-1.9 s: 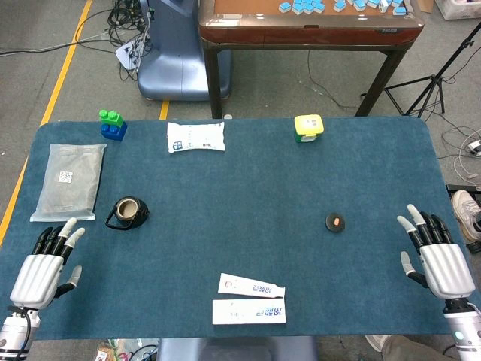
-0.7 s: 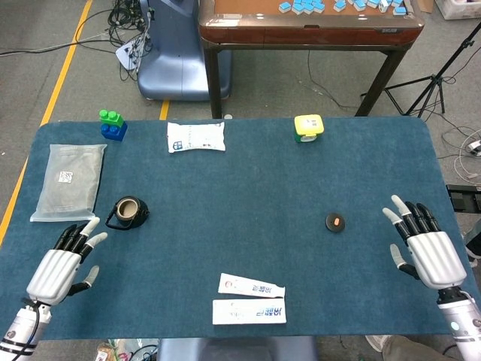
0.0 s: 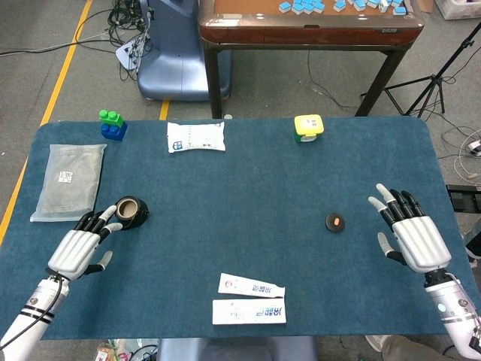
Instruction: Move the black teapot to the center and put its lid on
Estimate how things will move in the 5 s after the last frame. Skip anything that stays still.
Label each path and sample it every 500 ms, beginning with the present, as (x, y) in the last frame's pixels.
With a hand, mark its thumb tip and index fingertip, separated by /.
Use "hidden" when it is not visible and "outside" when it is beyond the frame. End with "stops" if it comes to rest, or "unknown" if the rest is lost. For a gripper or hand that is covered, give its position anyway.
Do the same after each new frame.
left robot hand: (110, 252)/(121, 226) (121, 241)/(132, 218) (128, 234)/(139, 211) (127, 230)/(134, 212) (121, 231)/(128, 211) (118, 231)/(126, 213) (118, 233)/(127, 212) (116, 235)/(125, 213) (117, 237)/(126, 216) (118, 235)/(126, 218) (120, 233)/(127, 220)
right robot hand: (380, 234)/(371, 199) (378, 229)/(368, 193) (384, 229)/(374, 193) (382, 230)/(373, 194) (379, 233)/(368, 196) (379, 235)/(367, 199) (378, 239)/(367, 202) (378, 241)/(366, 205) (381, 244)/(369, 208) stops

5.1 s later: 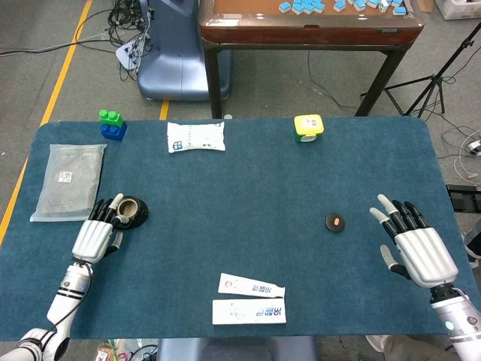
black teapot: (129, 213) (129, 213) (129, 213) (131, 216) (137, 226) (144, 230) (149, 233) (160, 239) (180, 246) (204, 249) (219, 248)
left robot hand: (121, 232)/(127, 220) (123, 230)/(126, 223) (122, 229)/(125, 222) (123, 229)/(126, 223) (130, 227)/(134, 217) (136, 226)/(139, 215) (141, 228)/(146, 218) (154, 234)/(159, 225) (176, 240)/(181, 230) (200, 240)/(204, 230) (218, 238)/(222, 229)
right robot hand: (383, 247)/(372, 210) (386, 247)/(375, 211) (390, 247)/(379, 210) (392, 246)/(382, 209) (391, 245)/(380, 209) (391, 243)/(380, 207) (388, 242)/(376, 207) (389, 240)/(376, 205) (397, 240)/(384, 205) (404, 239)/(392, 202) (409, 235)/(396, 199)

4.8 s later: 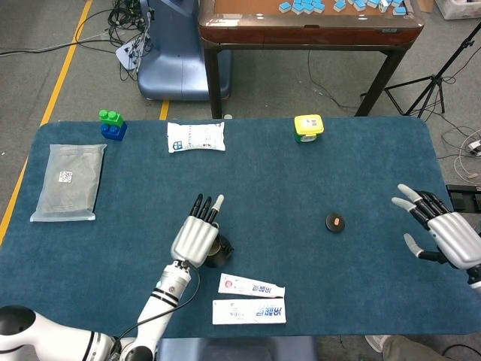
black teapot: (215, 250) (225, 245) (237, 243) (241, 243) (240, 248) (237, 250) (233, 253) (225, 257) (224, 257) (222, 258) (214, 259)
left robot hand: (212, 238)/(216, 229) (227, 238)/(232, 229) (242, 237)/(247, 228) (249, 238)/(253, 229) (244, 246)/(249, 238) (235, 249)/(240, 240) (224, 250)/(229, 241) (214, 253)/(219, 241) (213, 255)/(218, 240) (208, 256)/(215, 237) (201, 255)/(207, 234)
right robot hand: (407, 235)/(394, 199) (412, 235)/(398, 199) (418, 232)/(406, 197) (421, 232)/(409, 196) (418, 235)/(407, 199) (416, 236)/(404, 200) (414, 236)/(401, 201) (411, 237)/(399, 201) (412, 241)/(400, 205) stops

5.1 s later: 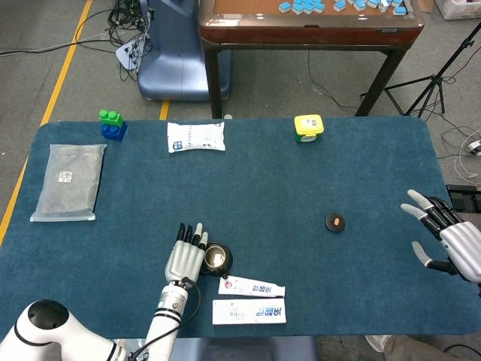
left robot hand: (200, 255)/(205, 233) (196, 254)/(201, 231) (191, 254)/(197, 224) (179, 257)/(196, 220) (143, 266)/(157, 227) (105, 269)/(115, 230) (77, 275)/(85, 238) (69, 276)/(77, 240) (74, 266)/(82, 231) (78, 260)/(85, 224) (84, 253)/(92, 218)
right robot hand: (415, 243)/(403, 205) (413, 243)/(401, 205) (410, 243)/(397, 206) (403, 246)/(389, 210) (395, 251)/(379, 216) (387, 268)/(371, 232) (393, 276)/(380, 240) (411, 271)/(402, 233) (415, 261)/(406, 222) (412, 251)/(404, 212) (401, 237)/(393, 200)

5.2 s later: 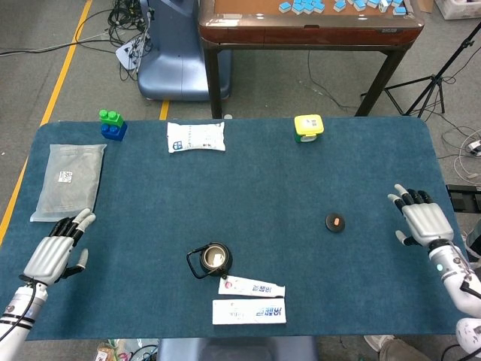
left robot hand: (86, 250)/(94, 216) (84, 248)/(94, 215) (81, 249)/(90, 216) (78, 249)/(85, 217) (76, 250)/(84, 217) (74, 251)/(82, 218) stops
right robot hand: (398, 232)/(389, 196) (384, 232)/(375, 198) (371, 233)/(362, 200) (358, 234)/(347, 202) (347, 237)/(336, 205) (342, 239)/(332, 209) (340, 237)/(331, 210) (338, 236)/(330, 210) (336, 235)/(329, 210) stops

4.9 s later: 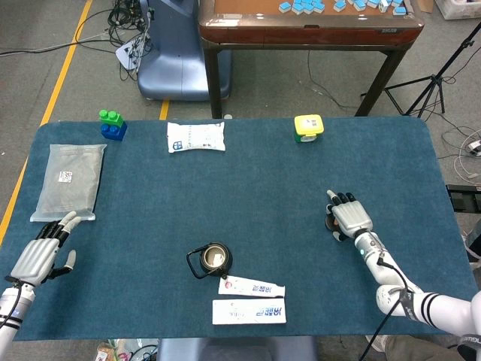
round black teapot lid: (334, 222) (334, 223) (330, 223) (308, 230) (281, 240) (253, 249) (236, 252) (223, 254) (214, 255) stops
left robot hand: (73, 251)/(79, 219) (73, 252)/(79, 219) (71, 250)/(77, 217) (64, 247)/(69, 214) (58, 248)/(63, 214) (50, 251)/(55, 218) (46, 253)/(50, 219) (41, 254)/(45, 221) (36, 255)/(40, 221) stops
right robot hand: (334, 232)/(328, 211) (335, 234)/(328, 212) (331, 234)/(323, 212) (310, 241)/(300, 219) (284, 251)/(272, 229) (257, 261)/(244, 238) (239, 263)/(226, 241) (227, 265)/(213, 243) (218, 266)/(204, 245) stops

